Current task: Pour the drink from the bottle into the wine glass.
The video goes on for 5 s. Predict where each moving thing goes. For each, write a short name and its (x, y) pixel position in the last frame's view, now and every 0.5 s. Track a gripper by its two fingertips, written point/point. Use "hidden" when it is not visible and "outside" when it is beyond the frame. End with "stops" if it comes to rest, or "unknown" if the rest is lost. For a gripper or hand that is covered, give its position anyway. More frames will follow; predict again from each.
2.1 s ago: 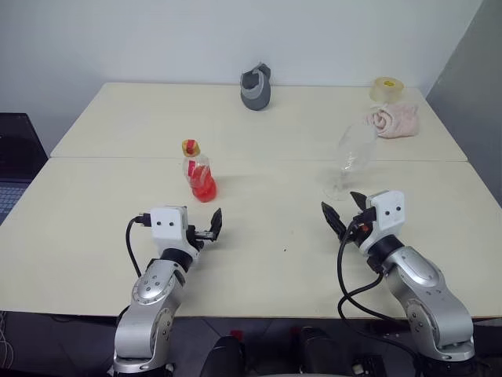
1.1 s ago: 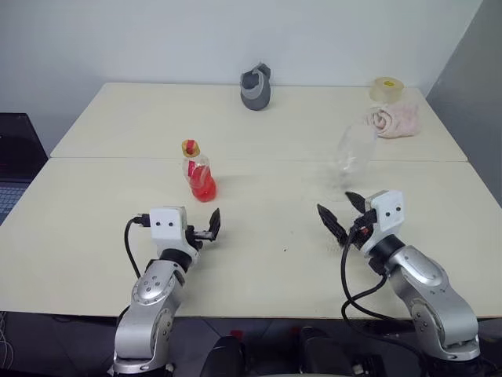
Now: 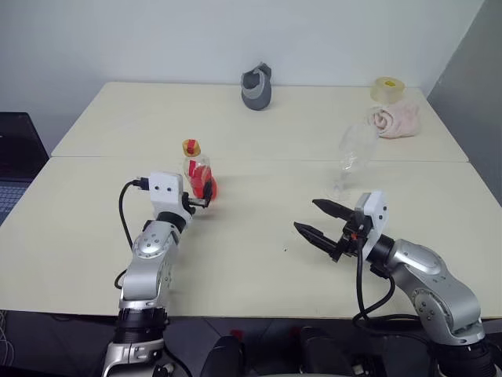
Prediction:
plastic bottle of red drink: (199, 174) (199, 174) (204, 173) (212, 177) (232, 181) (251, 185) (259, 186) (260, 187) (251, 210) (243, 195) (242, 179)
yellow bottle cap: (191, 147) (191, 147) (198, 145) (206, 149) (229, 153) (250, 157) (260, 159) (261, 160) (252, 184) (240, 166) (238, 150)
left gripper: (210, 178)/(175, 177) (216, 163)/(183, 162) (215, 161)/(191, 160) (223, 166)/(201, 163) (244, 173)/(221, 166) (262, 182)/(241, 171) (272, 184)/(249, 172) (274, 182)/(251, 171) (272, 207)/(249, 192) (260, 191)/(236, 178) (257, 171)/(233, 164)
right gripper: (293, 222)/(312, 200) (296, 218)/(316, 196) (300, 215)/(321, 196) (274, 184)/(297, 162) (256, 169)/(279, 148) (245, 164)/(268, 145) (241, 157)/(261, 142) (245, 152)/(256, 143) (236, 184)/(236, 167) (256, 189)/(260, 153) (246, 160)/(266, 134)

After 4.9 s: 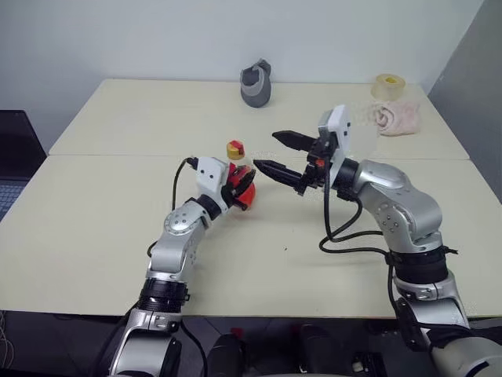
plastic bottle of red drink: (240, 178) (252, 181) (256, 183) (259, 184) (260, 183) (242, 214) (239, 210) (240, 189) (249, 182) (250, 182) (247, 177)
yellow bottle cap: (235, 149) (249, 152) (255, 155) (258, 155) (260, 153) (240, 183) (235, 179) (234, 159) (245, 152) (245, 151) (242, 145)
left gripper: (255, 169)/(231, 163) (264, 177)/(242, 167) (271, 179)/(248, 168) (273, 179)/(249, 168) (275, 177)/(251, 167) (264, 211)/(242, 197) (262, 207)/(237, 193) (258, 184)/(234, 173) (266, 177)/(241, 168) (267, 175)/(242, 166) (264, 171)/(239, 162)
right gripper: (253, 161)/(271, 134) (221, 158)/(243, 131) (213, 154)/(235, 129) (227, 148)/(249, 129) (231, 145)/(240, 134) (208, 191)/(206, 172) (234, 191)/(232, 153) (245, 172)/(258, 137) (230, 155)/(251, 124) (253, 154)/(273, 124) (258, 155)/(278, 125)

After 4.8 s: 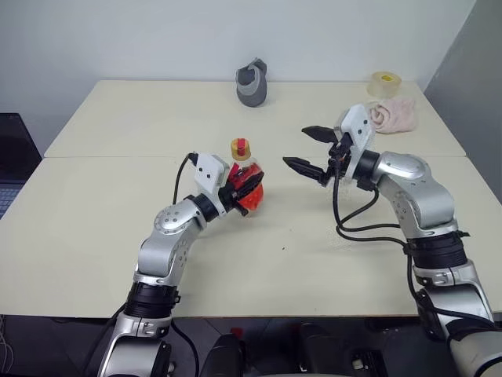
right gripper: (282, 159)/(301, 130) (222, 149)/(242, 119) (220, 139)/(242, 111) (273, 140)/(294, 112) (251, 152)/(270, 125) (230, 145)/(250, 119) (226, 144)/(239, 126) (230, 136)/(238, 126) (233, 127)/(237, 125) (236, 134)/(244, 125) (239, 141)/(250, 125)

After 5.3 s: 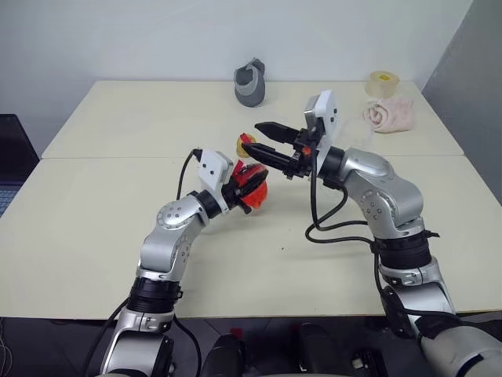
plastic bottle of red drink: (250, 177) (250, 177) (250, 178) (248, 187) (245, 202) (247, 189) (221, 173) (172, 157) (175, 165) stops
yellow bottle cap: (246, 144) (246, 143) (251, 141) (273, 148) (327, 209) (335, 225) (334, 225) hidden (336, 227) stops
left gripper: (268, 170)/(243, 161) (268, 170)/(243, 161) (269, 172)/(243, 162) (267, 181)/(242, 171) (265, 196)/(240, 185) (266, 183)/(241, 173) (235, 165)/(209, 160) (183, 148)/(156, 148) (197, 158)/(161, 157) (221, 196)/(189, 186) (242, 228)/(214, 210)
right gripper: (241, 145)/(254, 125) (230, 148)/(244, 130) (230, 138)/(238, 126) (253, 146)/(260, 134) (310, 203)/(321, 194) (314, 214)/(337, 203) (291, 220)/(311, 192) (258, 205)/(277, 175) (267, 201)/(289, 174) (302, 199)/(328, 182) (328, 194)/(358, 187)

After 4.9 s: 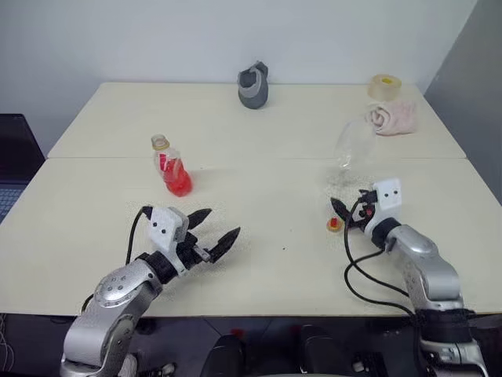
plastic bottle of red drink: (173, 167) (173, 167) (173, 167) (173, 167) (173, 167) (173, 167) (173, 167) (173, 167) (173, 167) (190, 158) (220, 144)
clear wine glass: (351, 159) (351, 159) (329, 155) (278, 151) (253, 170) (252, 170) (252, 170) (252, 170) (252, 170) (256, 169) (251, 169)
left gripper: (240, 227)/(212, 209) (248, 234)/(222, 213) (241, 239)/(214, 219) (215, 246)/(183, 233) (200, 241)/(165, 232) (192, 219)/(157, 213) (180, 195)/(142, 194) (187, 176)/(152, 172) (189, 161)/(160, 158) (204, 152)/(180, 146) (232, 150)/(211, 134)
right gripper: (330, 197)/(360, 189) (321, 183)/(351, 176) (302, 174)/(323, 170) (260, 172)/(271, 168) (245, 193)/(254, 186) (250, 208)/(267, 189) (270, 224)/(285, 197) (268, 215)/(285, 188) (268, 214)/(287, 188) (268, 197)/(289, 173) (264, 180)/(285, 158)

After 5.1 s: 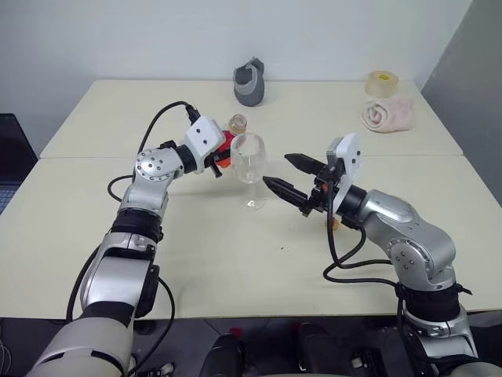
plastic bottle of red drink: (226, 141) (215, 132) (202, 127) (204, 118) (208, 111) (209, 105) (208, 104) (206, 101) (205, 97) (203, 95) (204, 101)
left gripper: (238, 150)/(218, 131) (227, 139)/(212, 119) (219, 133)/(211, 111) (218, 129)/(220, 106) (219, 122)/(224, 99) (219, 116)/(225, 94) (218, 116)/(224, 94) (216, 113)/(223, 91) (214, 110)/(221, 88) (212, 108)/(220, 86) (215, 112)/(222, 90)
right gripper: (263, 177)/(284, 156) (263, 173)/(285, 152) (256, 167)/(278, 145) (253, 163)/(276, 141) (253, 163)/(277, 141) (253, 162)/(277, 140) (252, 160)/(276, 138) (251, 161)/(275, 139) stops

